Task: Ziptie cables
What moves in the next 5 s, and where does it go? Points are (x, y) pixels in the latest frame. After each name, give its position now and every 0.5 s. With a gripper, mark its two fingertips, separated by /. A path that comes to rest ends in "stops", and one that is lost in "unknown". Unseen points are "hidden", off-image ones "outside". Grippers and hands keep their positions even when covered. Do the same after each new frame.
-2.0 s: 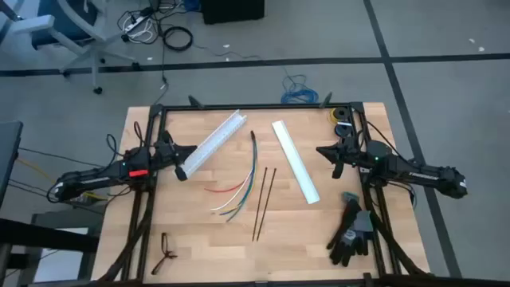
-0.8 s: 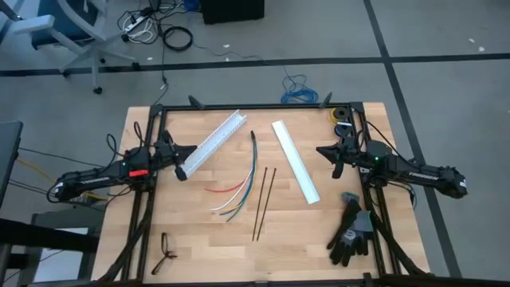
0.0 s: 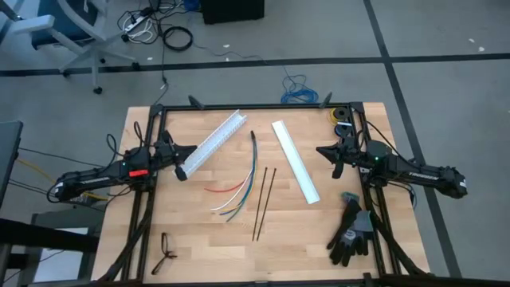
robot's right gripper: (317, 148)/(317, 148) (317, 148)/(317, 148) (317, 148)/(317, 148) (317, 148)/(317, 148) (317, 148)/(317, 148) (317, 148)/(317, 148) (317, 148)/(317, 148) (311, 147)/(311, 147) (293, 150)/(293, 150) (277, 161)/(277, 161) (271, 171)/(271, 171)

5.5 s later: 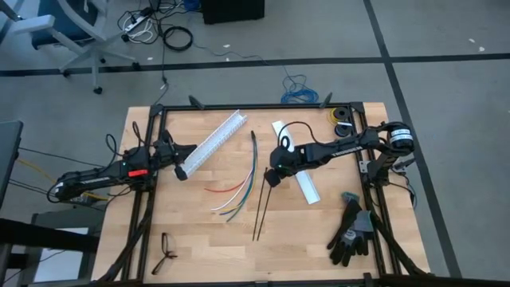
black zip tie: (266, 204) (266, 204) (266, 204) (266, 204) (273, 203) (286, 201) (287, 198) (285, 186) (273, 183) (269, 181) (269, 180)
robot's left gripper: (197, 146)/(197, 147) (196, 146)/(197, 147) (197, 146)/(197, 147) (197, 146)/(197, 147) (197, 146)/(197, 147) (195, 143)/(196, 144) (201, 150)/(202, 153) (209, 158)/(210, 162) (221, 158)/(222, 163) (244, 161)/(244, 165) (258, 160)/(258, 164)
robot's right gripper: (275, 172)/(275, 172) (276, 179)/(276, 179) (270, 178)/(271, 177) (271, 175)/(274, 174) (273, 177)/(273, 177) (271, 175)/(271, 175) (271, 173)/(271, 173) (267, 159)/(267, 159) (257, 154)/(257, 154) stops

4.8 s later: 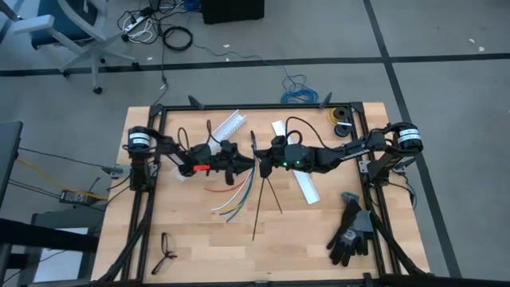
black zip tie: (269, 181) (270, 178) (271, 174) (271, 174) (269, 176) (268, 178) (267, 178) (260, 183) (257, 190) stops
black zip tie: (259, 204) (259, 204) (259, 204) (259, 204) (259, 204) (259, 204) (259, 204) (259, 204) (258, 204) (251, 202) (246, 201)
robot's right gripper: (254, 152)/(254, 152) (253, 153)/(253, 153) (253, 154)/(253, 154) (254, 154)/(254, 154) (253, 153)/(253, 153) (253, 154)/(253, 154) (253, 155)/(253, 154) (260, 166)/(262, 163) (258, 174)/(259, 172) (254, 176)/(255, 174) (254, 173)/(255, 172)

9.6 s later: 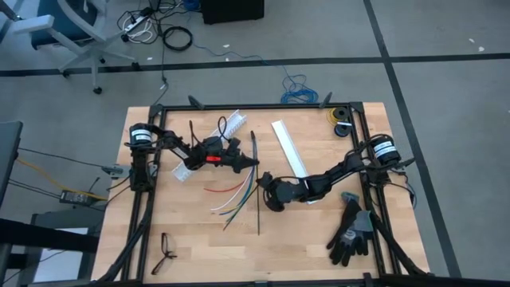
black zip tie: (258, 197) (260, 192) (259, 185) (260, 184) (262, 182) (258, 173) (256, 166) (255, 162) stops
robot's left gripper: (259, 162)/(259, 162) (258, 156)/(258, 156) (256, 151)/(256, 151) (256, 150)/(256, 150) (260, 156)/(260, 156) (253, 157)/(253, 157) stops
robot's right gripper: (257, 183)/(256, 182) (257, 194)/(256, 193) (258, 204)/(258, 204) (259, 212)/(259, 212) (256, 200)/(256, 200) (252, 187)/(252, 187) (251, 174)/(251, 174) (251, 167)/(251, 167) (250, 166)/(250, 166) stops

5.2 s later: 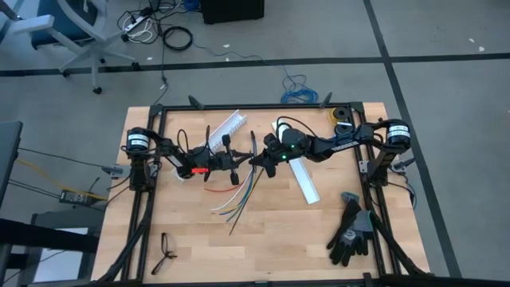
black zip tie: (253, 160) (253, 159) (253, 159) (251, 160) (254, 162) (256, 163) (256, 160) (254, 157) (244, 156) (225, 157) (221, 157)
robot's left gripper: (254, 155)/(254, 155) (254, 155)/(254, 155) (253, 155)/(253, 155) (252, 158)/(252, 158) (255, 159)/(255, 159) (257, 159)/(257, 159) (258, 162)/(258, 162) (257, 161)/(257, 161) (246, 158)/(246, 158) (224, 161)/(224, 162) (220, 161)/(220, 162)
robot's right gripper: (249, 161)/(249, 161) (249, 157)/(249, 157) (249, 158)/(250, 155) (252, 156)/(253, 154) (252, 155)/(252, 153) (252, 154)/(252, 154) (253, 142)/(253, 142) (254, 145)/(253, 145) (258, 151)/(258, 148) (260, 168)/(260, 166) (258, 175)/(258, 171)

